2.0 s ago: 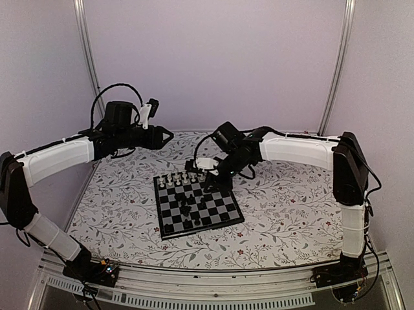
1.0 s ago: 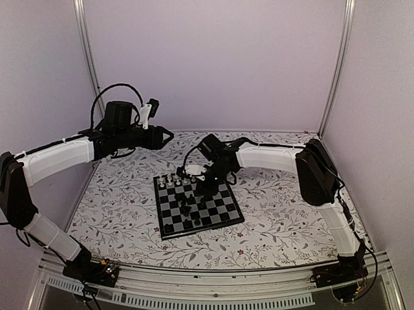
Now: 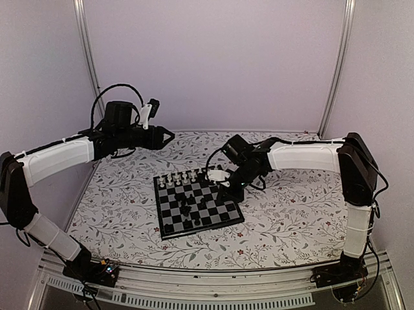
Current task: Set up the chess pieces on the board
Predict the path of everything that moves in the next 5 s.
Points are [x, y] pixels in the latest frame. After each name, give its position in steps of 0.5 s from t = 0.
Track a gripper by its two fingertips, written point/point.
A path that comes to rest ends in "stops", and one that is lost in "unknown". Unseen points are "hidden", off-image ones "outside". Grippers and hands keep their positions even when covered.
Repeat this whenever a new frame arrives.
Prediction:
black pawn: [218, 201] [219, 205] [220, 209] stops
black pawn: [191, 197] [191, 197] [191, 197] [191, 197] [191, 197] [191, 197] [191, 197] [194, 197] [204, 198] [211, 205] [212, 207]
robot's right gripper: [219, 200]/[219, 199] [219, 205]/[219, 204] [220, 208]/[220, 207] [220, 210]/[220, 205] [206, 192]/[207, 187] [193, 194]/[194, 187] [191, 199]/[192, 193] [190, 197]/[190, 196] [203, 197]/[203, 196] [212, 209]/[212, 207] [212, 209]/[212, 208]

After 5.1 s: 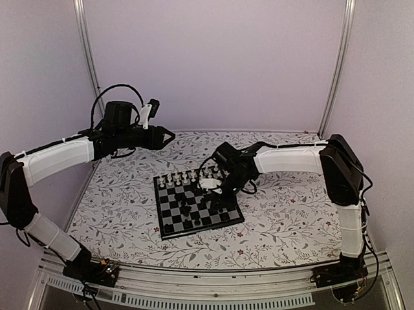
black pawn: [203, 201] [203, 201] [203, 201] [203, 201] [204, 200] [205, 195] [207, 172] [208, 164] [208, 163] [208, 163] [204, 170]
robot's left gripper: [164, 135]/[174, 136] [164, 135]/[174, 136] [164, 135]/[174, 136] [164, 135]/[174, 136] [164, 135]/[174, 136] [164, 136]/[175, 138] [177, 143]/[185, 140] [199, 157]/[203, 153] [206, 163]/[208, 160] [209, 163]/[210, 161] [202, 162]/[204, 162]
robot's right gripper: [212, 210]/[212, 209] [211, 213]/[211, 207] [205, 198]/[206, 190] [207, 200]/[208, 192] [206, 201]/[207, 194] [208, 199]/[208, 196] [208, 171]/[208, 168] [208, 167]/[209, 164] [209, 165]/[210, 162] [210, 166]/[211, 162] [234, 158]/[236, 148]

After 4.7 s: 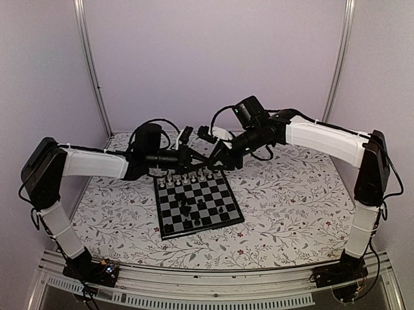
black pawn: [208, 163] [203, 173] [202, 196] [203, 211] stops
black chess piece: [201, 203] [201, 203] hidden hidden hidden hidden [201, 203] [201, 203] [199, 201] [194, 199] [193, 198]
robot's left gripper: [209, 163]/[210, 162] [202, 171]/[204, 172] [206, 202]/[208, 203] [205, 210]/[207, 212] [204, 209]/[207, 214] [199, 195]/[206, 201] [197, 193]/[204, 198] [199, 200]/[204, 203] [201, 200]/[203, 201] [198, 197]/[200, 198] [196, 192]/[198, 192]
robot's right gripper: [210, 168]/[211, 159] [249, 160]/[251, 151] [257, 173]/[261, 164] [258, 175]/[261, 166] [258, 176]/[261, 167] [258, 176]/[261, 167] [258, 177]/[261, 167] [257, 178]/[260, 169] [256, 182]/[259, 173] [252, 184]/[255, 176] [230, 193]/[231, 181]

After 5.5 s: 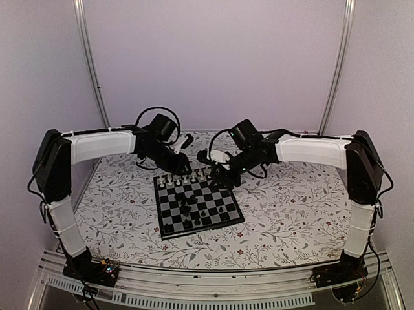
black chess piece: [193, 198] [193, 198] [193, 198] [193, 198] [193, 198] [193, 198] [193, 198] [197, 197] [203, 195] [207, 193] [207, 193]
robot's left gripper: [185, 171]/[191, 173] [157, 140]/[168, 143] [157, 142]/[167, 145] [158, 143]/[168, 146] [159, 144]/[169, 147] [161, 147]/[171, 149] [161, 147]/[171, 150] [162, 148]/[172, 150] [167, 164]/[176, 164] [177, 175]/[184, 173] [200, 166]/[208, 170]
robot's right gripper: [210, 188]/[211, 177] [196, 198]/[199, 189] [193, 202]/[197, 193] [196, 199]/[198, 193] [198, 199]/[199, 195] [197, 200]/[199, 194] [196, 202]/[197, 195] [196, 199]/[197, 196] [204, 191]/[204, 189] [212, 187]/[212, 185] [242, 175]/[245, 168]

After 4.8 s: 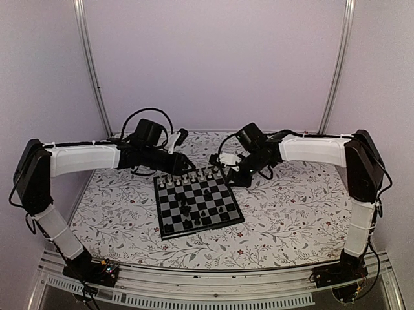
black chess piece: [207, 193] [207, 193] [207, 193] [206, 193] [204, 194] [204, 188] [204, 176] [210, 174] [215, 173] [216, 173] [218, 170]
robot's left gripper: [188, 167]/[195, 169] [205, 185]/[211, 194] [210, 186]/[211, 197] [208, 191]/[209, 200] [205, 193]/[206, 200] [204, 194]/[205, 197] [204, 175]/[205, 178] [208, 171]/[210, 174] [212, 172]/[214, 176] [214, 172]/[216, 175] [210, 165]/[215, 174]
robot's right gripper: [226, 185]/[228, 180] [250, 175]/[252, 167] [248, 177]/[250, 169] [248, 178]/[250, 170] [248, 178]/[250, 170] [248, 178]/[250, 170] [238, 157]/[241, 153] [223, 168]/[224, 169] [217, 175]/[218, 176] [218, 174]/[218, 175] [221, 175]/[221, 175]

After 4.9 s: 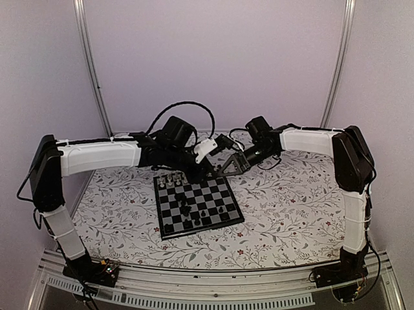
black chess piece: [216, 173] [220, 163] [215, 172] [211, 193] [214, 194] [215, 196] [217, 201] stops
robot's left gripper: [213, 170]/[217, 178] [185, 133]/[195, 144] [149, 129]/[163, 137] [144, 124]/[159, 133] [145, 125]/[160, 133] [146, 127]/[161, 135] [148, 129]/[163, 138] [179, 152]/[188, 161] [211, 189]/[216, 198] [216, 196]/[219, 202] [217, 199]/[219, 201]
robot's right gripper: [219, 175]/[219, 175] [226, 164]/[226, 163] [214, 179]/[215, 178] [214, 194]/[214, 193] [219, 191]/[219, 190] [219, 195]/[219, 194] [217, 198]/[217, 191] [245, 179]/[247, 171] [265, 175]/[267, 168] stops

